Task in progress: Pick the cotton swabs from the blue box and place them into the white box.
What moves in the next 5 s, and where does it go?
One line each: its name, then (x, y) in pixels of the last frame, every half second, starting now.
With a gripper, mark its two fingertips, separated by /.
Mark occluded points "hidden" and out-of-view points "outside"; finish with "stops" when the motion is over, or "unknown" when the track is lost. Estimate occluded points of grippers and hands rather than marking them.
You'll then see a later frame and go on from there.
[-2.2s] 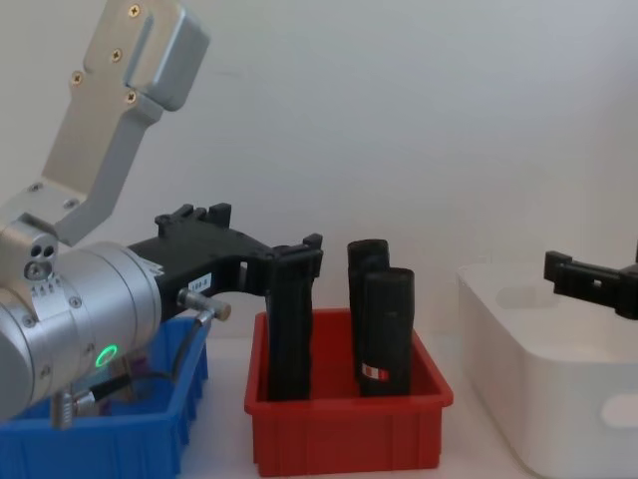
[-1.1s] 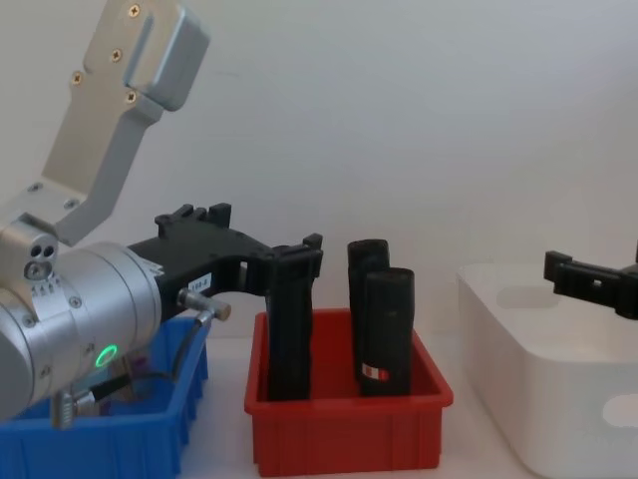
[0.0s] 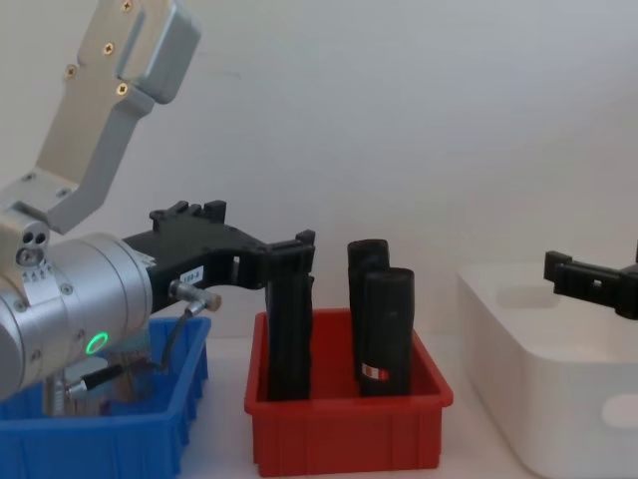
clear swab jar with light blue lid: (82, 404) (82, 404) (82, 404) (82, 404) (82, 404) (82, 404) (81, 404) (80, 403) (94, 366) (137, 317) (195, 278)
left gripper: (306, 244)/(216, 212) (260, 254)/(175, 226) (199, 280)/(119, 257) (155, 311)/(76, 293) (133, 334)/(54, 319) (120, 353)/(42, 340) (112, 368)/(46, 357) (105, 375)/(65, 367) (120, 337)/(80, 328) (164, 288)/(121, 276) (222, 246)/(177, 233)

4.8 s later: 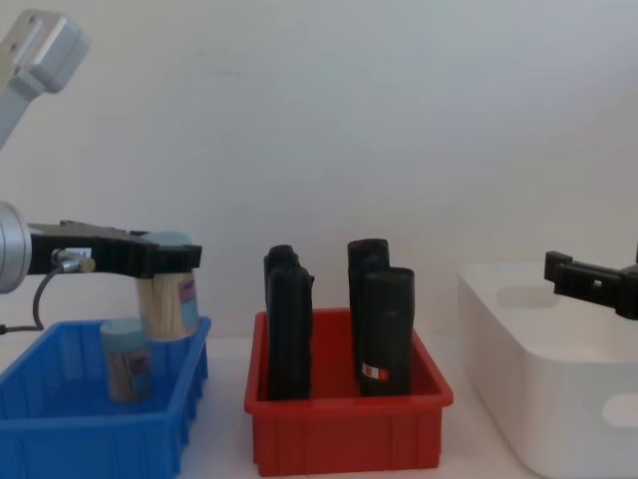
clear swab jar with light blue lid: (166, 286) (237, 264) (294, 251) (310, 247) (316, 245) (317, 245) (317, 245) (317, 245) (311, 248) (306, 247) (382, 236)
left gripper: (194, 256)/(150, 242) (263, 232)/(219, 218) (320, 216)/(277, 202) (338, 210)/(295, 196) (344, 209)/(301, 195) (346, 209)/(303, 195) (346, 209)/(303, 195) (346, 209)/(303, 195) (346, 209)/(301, 194) (352, 210)/(293, 191) (354, 211)/(291, 191)
right gripper: (552, 265)/(636, 250) (552, 265)/(636, 250) (552, 265)/(636, 250) (529, 266)/(616, 248) (456, 271)/(540, 246) (372, 282)/(449, 249) (322, 288)/(396, 253) (285, 287)/(358, 252) (268, 281)/(317, 255) (265, 278)/(306, 255) (341, 265)/(381, 245)

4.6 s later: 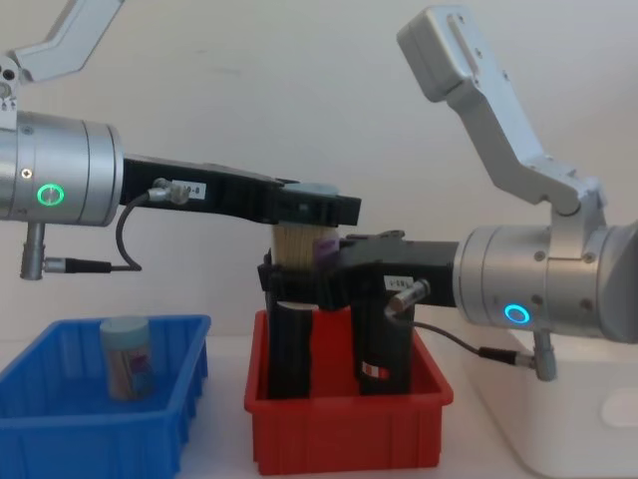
clear swab jar with light blue lid: (305, 246) (401, 233) (497, 220) (578, 223) (597, 288) (617, 353) (633, 405) stops
left gripper: (354, 211)/(291, 191) (354, 211)/(291, 191) (354, 211)/(291, 191) (354, 211)/(291, 191) (354, 211)/(291, 191) (354, 211)/(291, 191) (354, 211)/(291, 191) (354, 211)/(291, 191) (354, 213)/(291, 193) (349, 231)/(280, 204) (340, 245)/(264, 212)
right gripper: (265, 277)/(305, 254) (360, 262)/(400, 242) (455, 247)/(494, 230) (533, 239)/(575, 225) (549, 262)/(597, 250) (564, 285)/(620, 274) (579, 294)/(636, 284) (590, 249)/(636, 237) (596, 230)/(636, 219) (583, 243)/(636, 231) (564, 258)/(636, 245)

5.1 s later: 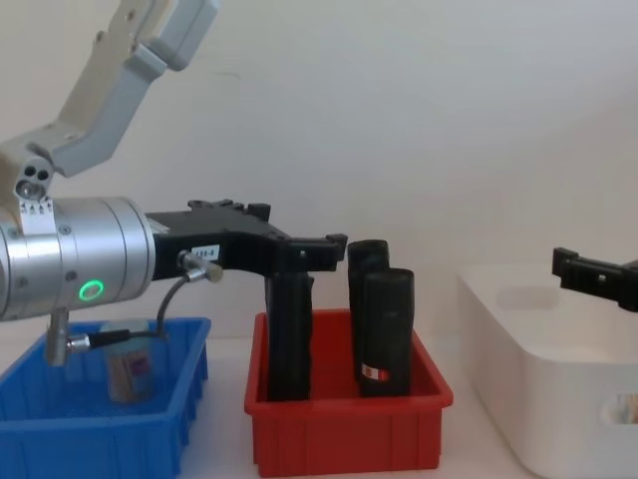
black bag roll with red label: (387, 343) (387, 343) (387, 343) (387, 343) (387, 343) (387, 343) (387, 343) (387, 343) (383, 343) (387, 329) (404, 294)
left gripper: (338, 247)/(260, 214) (330, 248)/(247, 214) (322, 248)/(234, 214) (314, 249)/(221, 215) stops
right gripper: (560, 261)/(636, 247) (555, 263)/(636, 249) (549, 265)/(636, 250) (543, 267)/(635, 251) (510, 280)/(594, 259) (456, 295)/(529, 270) (404, 312)/(467, 284) (369, 326)/(426, 298) (355, 327)/(400, 304) (359, 307)/(394, 289) (378, 267)/(414, 249)

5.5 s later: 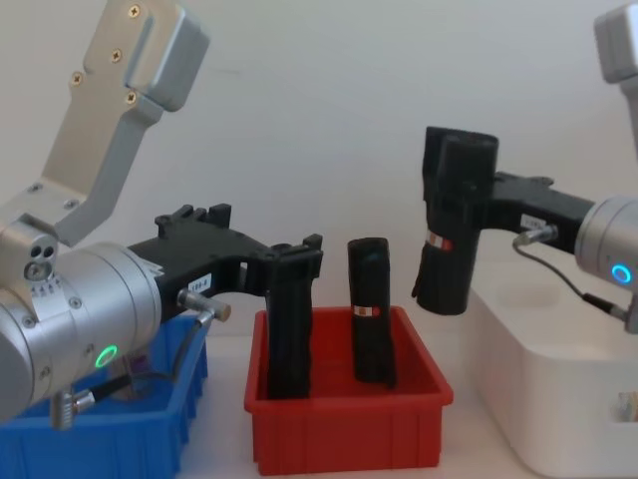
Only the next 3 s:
black bag roll with red label: (454, 221) (529, 192) (580, 212) (596, 247) (602, 297) (606, 351) (609, 383)
right gripper: (431, 190)/(470, 174) (506, 159)/(547, 146) (555, 177)/(598, 166) (568, 198)/(629, 190) (567, 203)/(636, 195) stops

